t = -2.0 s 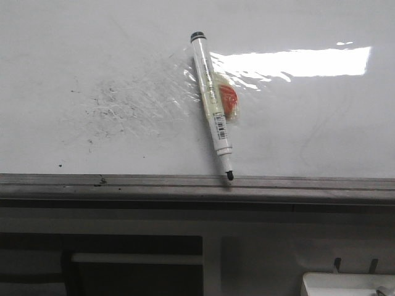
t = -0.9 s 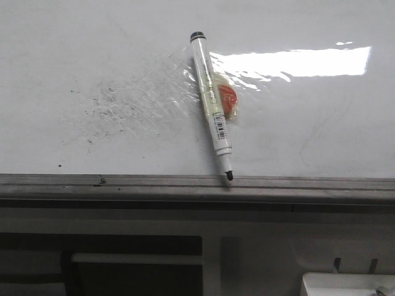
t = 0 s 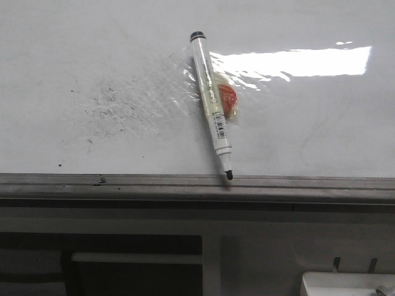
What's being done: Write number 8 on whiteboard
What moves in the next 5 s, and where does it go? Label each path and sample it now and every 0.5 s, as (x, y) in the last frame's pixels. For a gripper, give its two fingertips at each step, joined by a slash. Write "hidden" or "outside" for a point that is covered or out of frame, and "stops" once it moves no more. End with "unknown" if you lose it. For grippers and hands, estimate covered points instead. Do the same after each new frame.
white marker with taped red magnet: (212, 104) (212, 104) (212, 104) (204, 101) (229, 86) (274, 58) (268, 65) hidden hidden hidden (318, 0)
left gripper: outside (185, 81)/(138, 105) (271, 33)/(248, 115) (251, 57)/(222, 130) (239, 74)/(226, 134) (229, 90)/(236, 135) (225, 94)/(233, 141) outside outside outside outside

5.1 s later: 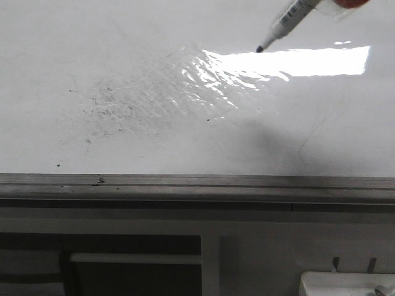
white marker with taped red magnet: (318, 0) hidden (383, 0) (361, 2) (340, 4) (342, 30) (382, 56) (353, 41) (335, 2) hidden (259, 14)
right gripper: outside outside outside outside outside (351, 20)/(343, 3) outside (373, 54)/(364, 36) outside outside outside

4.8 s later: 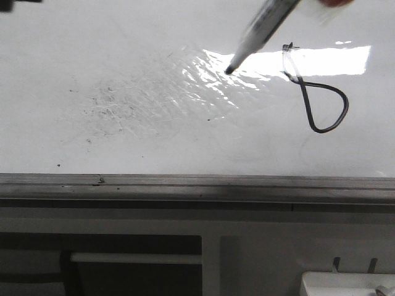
white marker with taped red magnet: (295, 0) (202, 36) (191, 32) (181, 28) (172, 59) (169, 79) (170, 57) stops
left gripper: outside (175, 34)/(170, 92) (175, 39)/(176, 80) (176, 44)/(182, 68) (172, 58)/(180, 89) (176, 55)/(177, 101) (191, 28)/(194, 78) (199, 18)/(215, 75) outside outside outside

